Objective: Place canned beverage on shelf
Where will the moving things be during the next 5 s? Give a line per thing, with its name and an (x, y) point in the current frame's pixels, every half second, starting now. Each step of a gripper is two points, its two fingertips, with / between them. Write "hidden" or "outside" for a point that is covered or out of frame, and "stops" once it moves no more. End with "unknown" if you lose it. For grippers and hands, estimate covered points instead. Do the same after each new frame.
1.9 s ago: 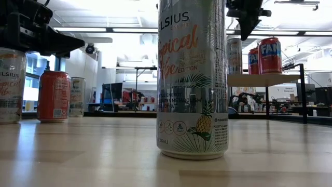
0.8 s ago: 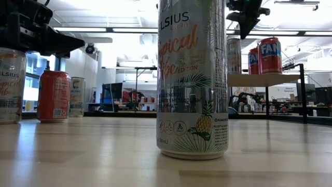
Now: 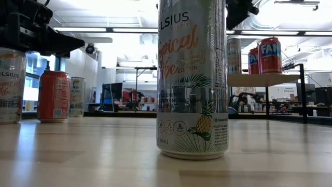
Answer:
robot's right gripper: (225, 29)/(228, 30) (224, 39)/(231, 38) (227, 41)/(234, 39) (229, 39)/(236, 37) (233, 39)/(240, 37) (236, 39)/(242, 37) (236, 39)/(242, 36) (227, 21)/(232, 22) outside outside outside

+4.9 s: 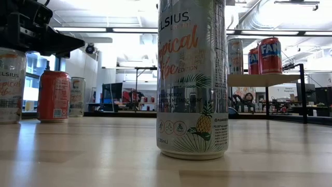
silver Celsius Tropical Vibe can: (192, 74) (192, 74) (192, 74) (192, 74) (186, 74) (187, 74) (213, 39) (312, 36) (323, 47) (316, 60) (315, 68)
robot's right gripper: outside outside outside outside/(219, 0) outside/(197, 23) outside/(186, 22) outside outside outside outside outside/(269, 2)

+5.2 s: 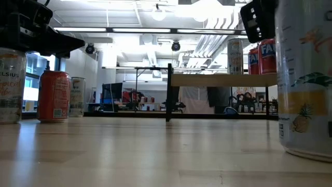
silver Celsius Tropical Vibe can: (316, 70) (317, 70) (316, 70) (314, 70) (313, 69) (316, 69) (319, 68) (324, 68) (321, 62) (287, 34) (252, 6)
robot's right gripper: outside/(267, 10) outside outside outside/(268, 16) outside/(279, 8) outside/(271, 10) outside/(270, 4) outside outside/(273, 4) outside outside

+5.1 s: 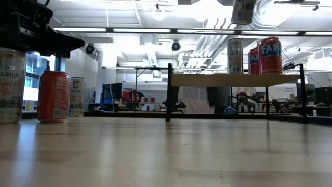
silver Celsius Tropical Vibe can: (245, 0) (242, 4) (239, 7) (237, 12) (234, 16) (233, 23) (237, 36) (238, 42) (240, 45) (241, 51) (242, 52)
robot's right gripper: outside outside outside outside outside (234, 3)/(230, 11) (234, 16)/(231, 23) (236, 22)/(233, 28) (237, 25)/(235, 31) (238, 31)/(236, 36) (238, 31)/(237, 37)

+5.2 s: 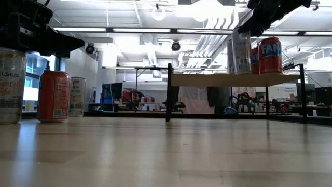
robot's left gripper: (84, 45)/(84, 45) (84, 45)/(84, 45) (84, 45)/(84, 45) (84, 45)/(84, 45) (84, 45)/(84, 45) (84, 45)/(84, 45) (84, 45)/(84, 45) (84, 45)/(84, 45) (84, 45)/(84, 45) (84, 45)/(84, 45) (85, 37)/(85, 37)
robot's right gripper: (237, 32)/(236, 38) (238, 34)/(237, 40) (237, 34)/(236, 40) (236, 35)/(236, 41) (236, 33)/(235, 39) (235, 33)/(235, 39) (235, 32)/(235, 38) (234, 30)/(234, 37) (232, 21)/(231, 28) outside outside

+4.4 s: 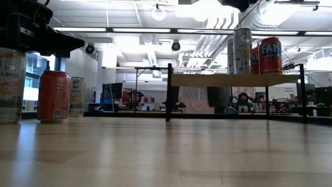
robot's left gripper: (84, 45)/(84, 45) (85, 43)/(85, 43) (83, 13)/(83, 13) (102, 3)/(102, 0) (74, 29)/(77, 21) (76, 48)/(76, 46) (76, 45)/(75, 41) (69, 49)/(66, 45) (56, 58)/(47, 55) (58, 65)/(46, 62) (64, 69)/(52, 66)
robot's right gripper: outside/(221, 0) outside outside outside outside outside stops

